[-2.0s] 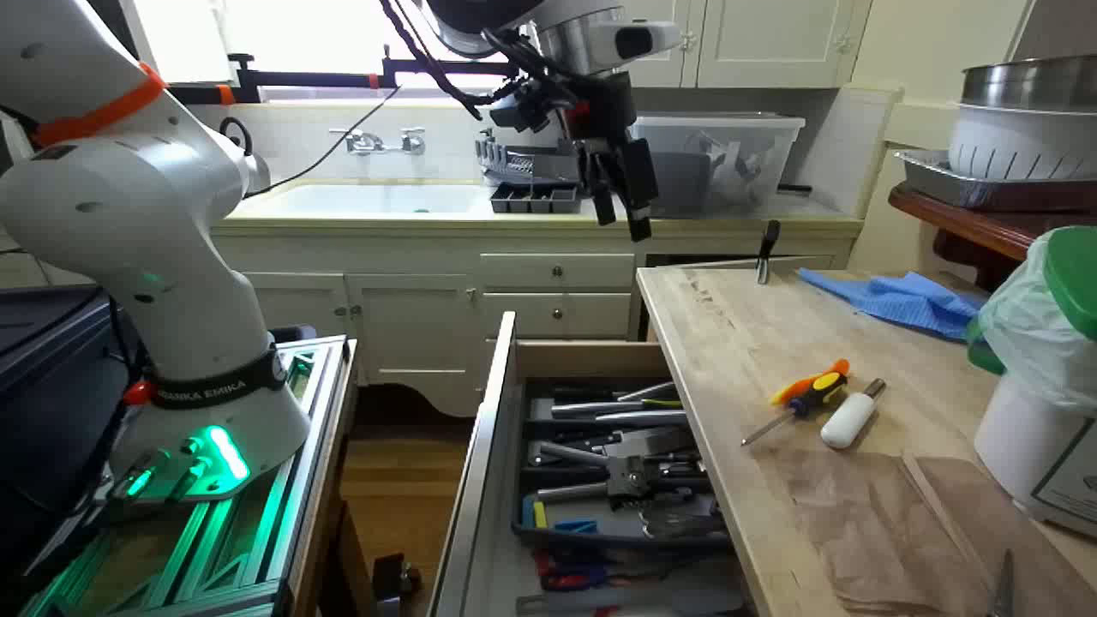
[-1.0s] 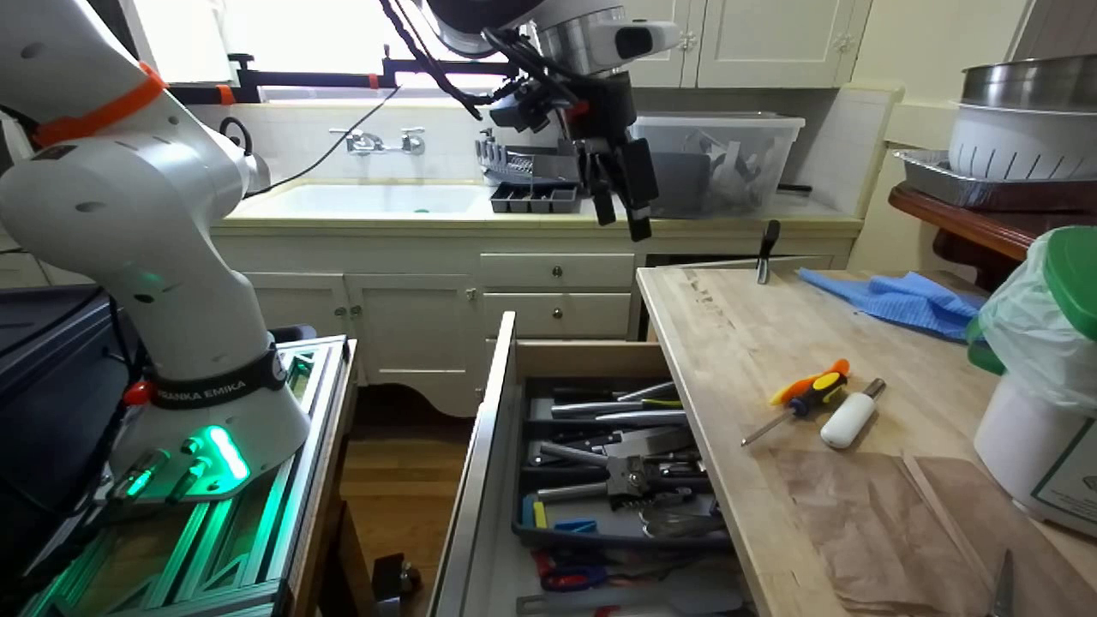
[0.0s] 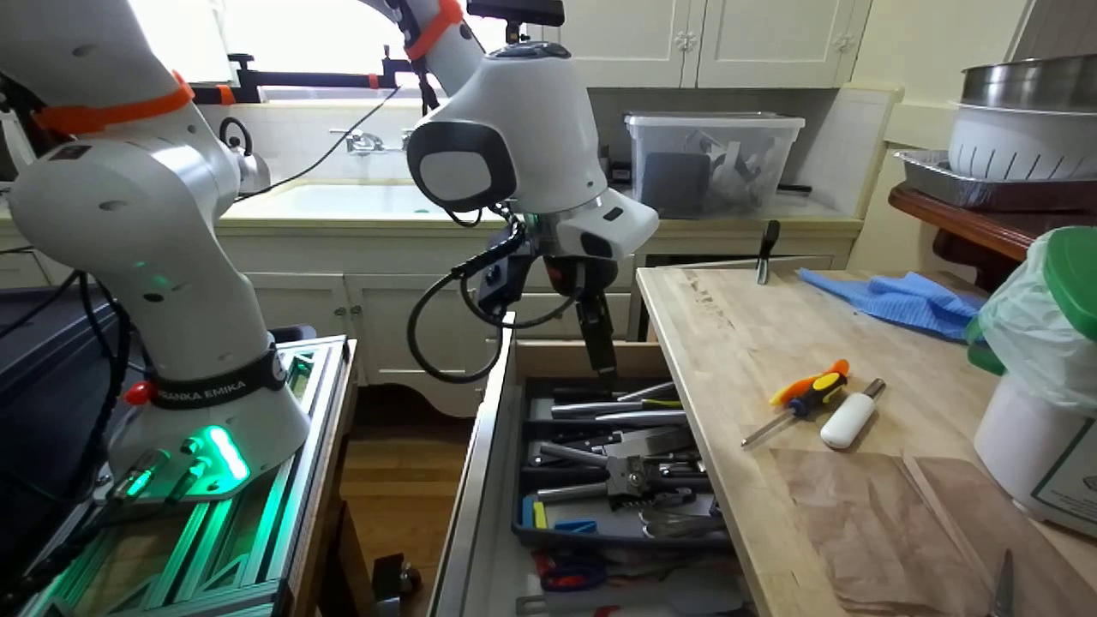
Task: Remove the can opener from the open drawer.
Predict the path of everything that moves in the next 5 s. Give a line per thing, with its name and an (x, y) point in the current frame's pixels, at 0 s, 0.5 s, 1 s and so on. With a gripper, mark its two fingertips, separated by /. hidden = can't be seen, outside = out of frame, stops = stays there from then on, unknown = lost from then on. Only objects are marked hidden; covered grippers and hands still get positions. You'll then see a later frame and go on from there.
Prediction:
metal can opener: (602, 475) (602, 475) (602, 475) (602, 475) (602, 475) (602, 475) (610, 475) (611, 474) (617, 459) (630, 399) (604, 345)
gripper: (610, 378)/(599, 333) (603, 391)/(594, 346) (593, 415)/(591, 371) (573, 454)/(576, 408) (570, 468)/(572, 436) (589, 469)/(589, 446) (594, 462)/(593, 442) (590, 465)/(590, 444) (595, 455)/(595, 443) (624, 374)/(626, 362) (584, 326)/(586, 313)

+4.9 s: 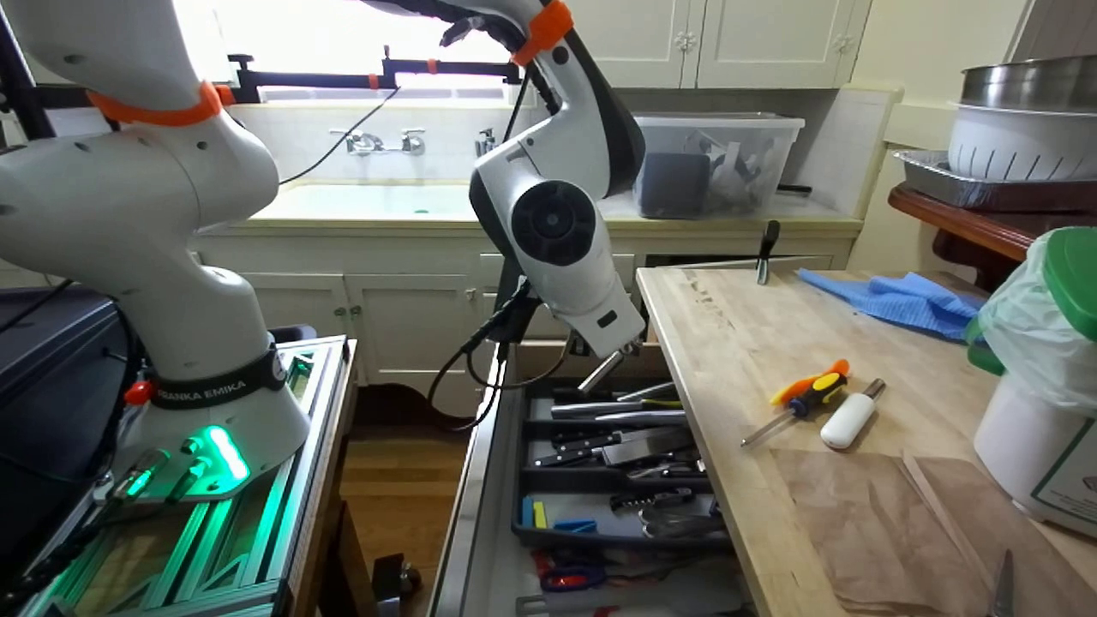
metal can opener: (605, 351) (595, 301) (650, 270) (706, 271) (747, 304) (787, 337) (806, 343) (815, 336) (825, 329) (818, 330) (812, 332)
gripper: (591, 332)/(593, 319) (571, 273)/(571, 260) (619, 230)/(615, 217) (695, 274)/(689, 261) (711, 298)/(705, 286) (763, 335)/(755, 323) (784, 354)/(773, 346) (806, 332)/(792, 327) (798, 336)/(785, 331) (797, 340)/(777, 333) (812, 312)/(760, 296)

